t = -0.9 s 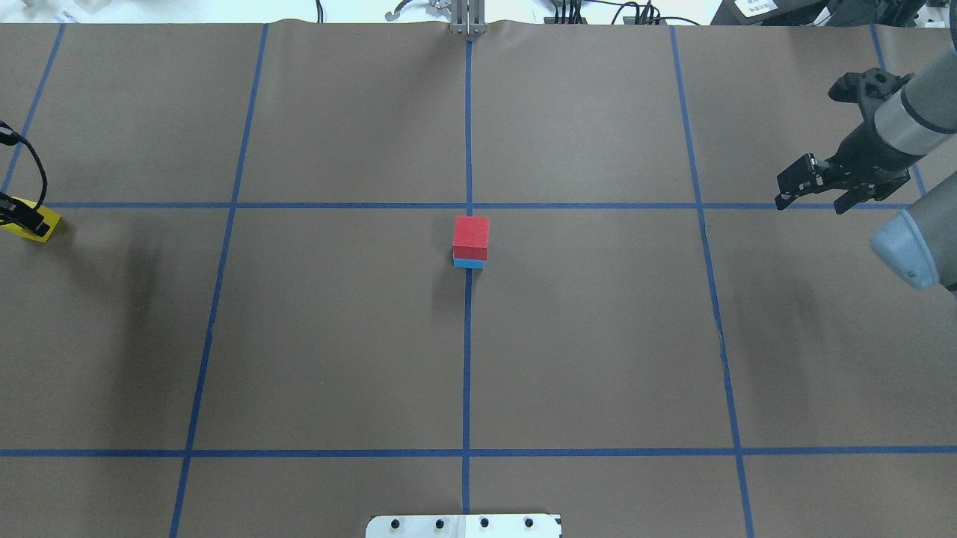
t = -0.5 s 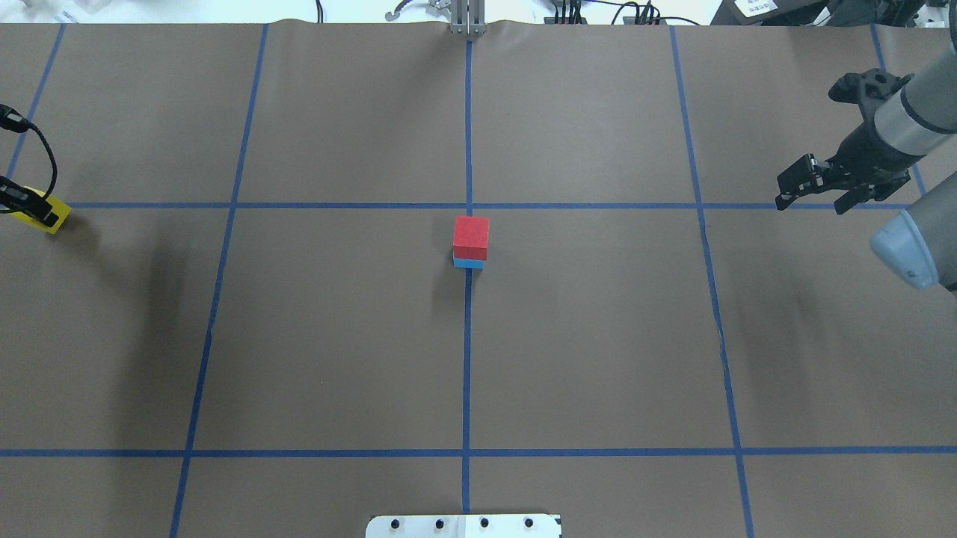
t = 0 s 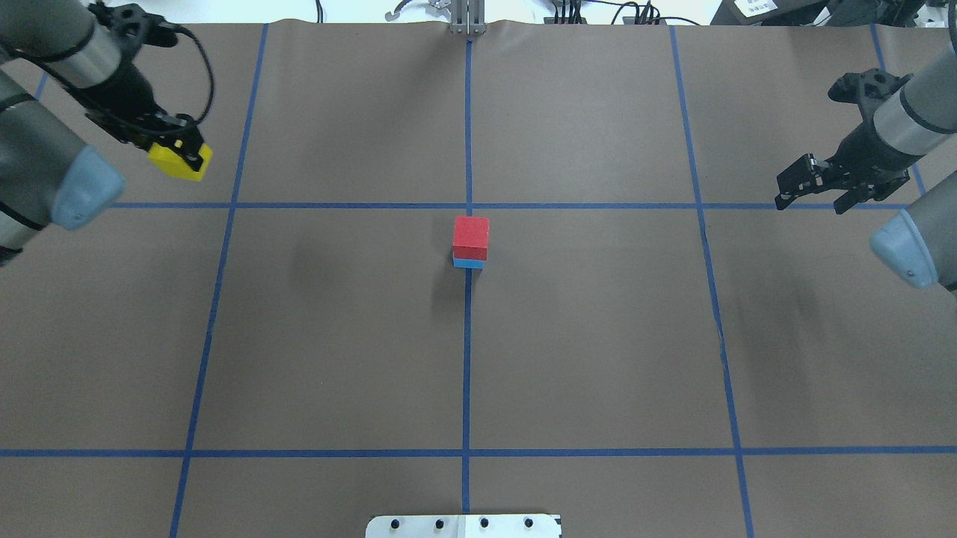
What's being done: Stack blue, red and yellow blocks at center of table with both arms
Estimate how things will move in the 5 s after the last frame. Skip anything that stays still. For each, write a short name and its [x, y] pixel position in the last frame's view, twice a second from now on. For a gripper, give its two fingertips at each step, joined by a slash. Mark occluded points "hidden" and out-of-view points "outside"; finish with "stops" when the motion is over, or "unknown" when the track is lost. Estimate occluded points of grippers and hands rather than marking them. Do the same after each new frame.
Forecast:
yellow block: [179, 158] [369, 201] [467, 219] [474, 230] [472, 226] [471, 222] stops
robot's left gripper: [170, 162]/[201, 168] [367, 203]/[402, 203] [451, 228]/[485, 229] [457, 235]/[491, 237] [453, 226]/[487, 228] [453, 223]/[488, 226] [454, 226]/[488, 229] [453, 227]/[489, 229] [441, 215]/[501, 219] [282, 207]/[347, 217] outside/[43, 210]
robot's right gripper: [779, 206]/[833, 209] [779, 204]/[834, 208] [780, 203]/[835, 207] [781, 203]/[836, 207] [782, 205]/[837, 208] [783, 206]/[838, 210] [783, 207]/[838, 210] [783, 207]/[838, 210] [783, 207]/[838, 210] [788, 205]/[843, 209] [837, 194]/[892, 197]

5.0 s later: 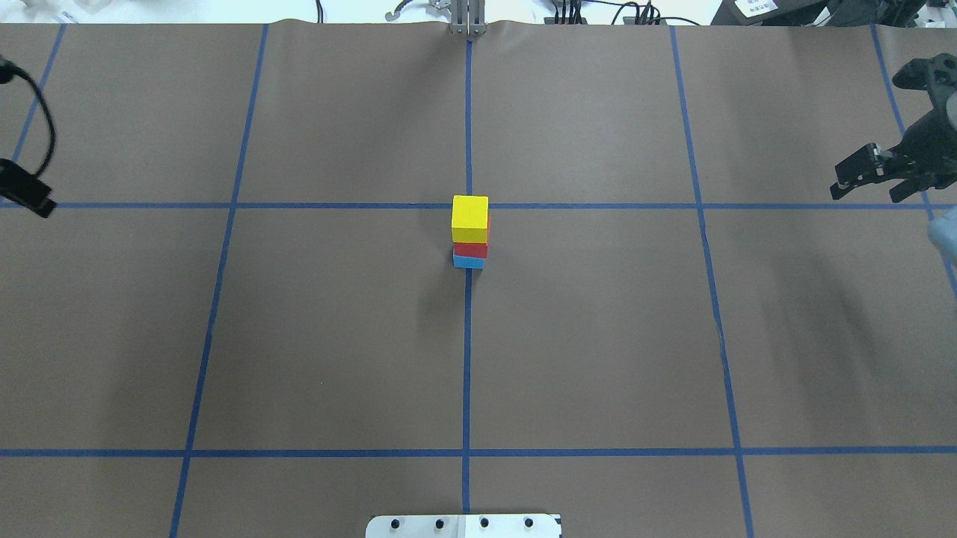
robot's left gripper: outside/[50, 211] outside outside outside outside outside outside outside outside outside outside
robot's right gripper: [835, 195]/[890, 197] [916, 182]/outside outside outside outside outside outside outside stops

